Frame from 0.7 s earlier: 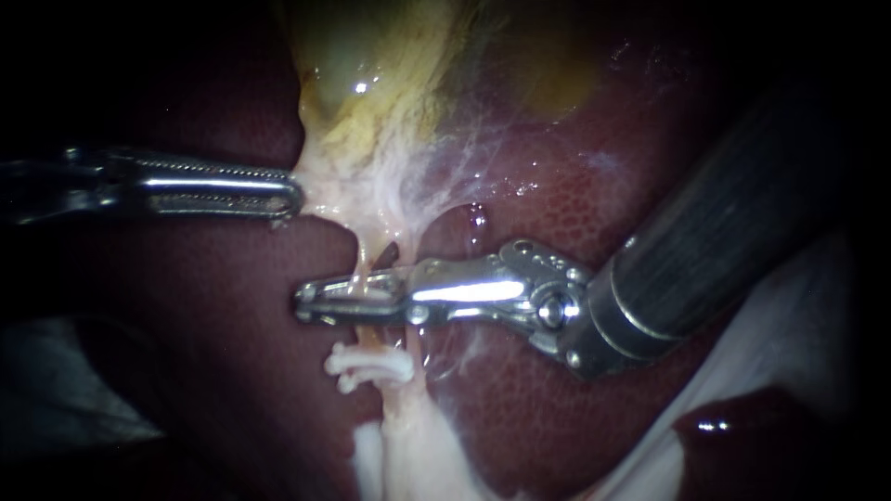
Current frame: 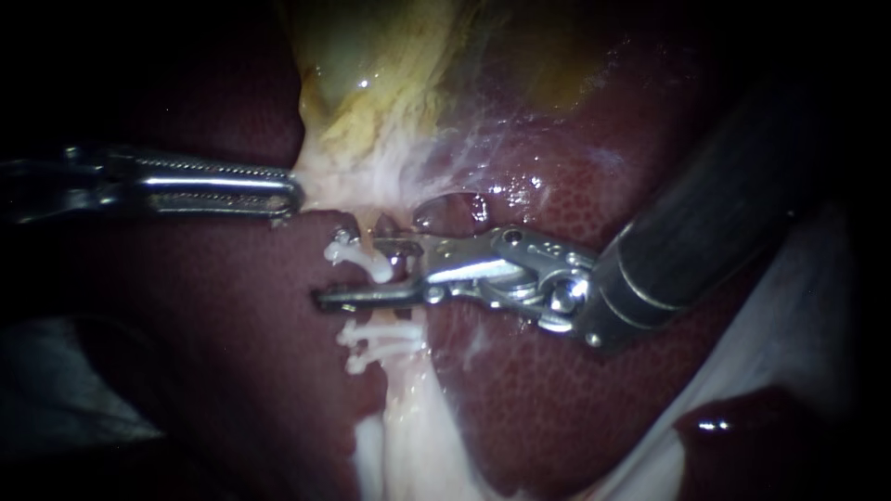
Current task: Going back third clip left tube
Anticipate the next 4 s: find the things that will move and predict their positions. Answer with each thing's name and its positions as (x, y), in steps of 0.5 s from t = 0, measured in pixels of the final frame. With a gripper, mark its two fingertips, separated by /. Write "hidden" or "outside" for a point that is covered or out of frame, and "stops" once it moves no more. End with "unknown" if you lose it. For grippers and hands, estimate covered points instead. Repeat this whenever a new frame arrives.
white surgical clip: (358, 257) (384, 264) (378, 279) (350, 286) (359, 271) (364, 269) (363, 269) (370, 272) (377, 274)
left gripper: (301, 185)/(295, 209) (299, 185)/(294, 209) (299, 185)/(295, 209) (301, 185)/(296, 208) (300, 184)/(295, 207) (298, 184)/(294, 207) (299, 184)/(294, 207) (309, 183)/(305, 207) (320, 182)/(316, 206)
right gripper: (338, 235)/(315, 298) (376, 234)/(348, 306) (363, 252)/(341, 330) (311, 268)/(300, 345) (321, 245)/(306, 319) (364, 244)/(352, 321) (436, 253)/(433, 341) (486, 243)/(486, 336) (536, 234)/(540, 331)

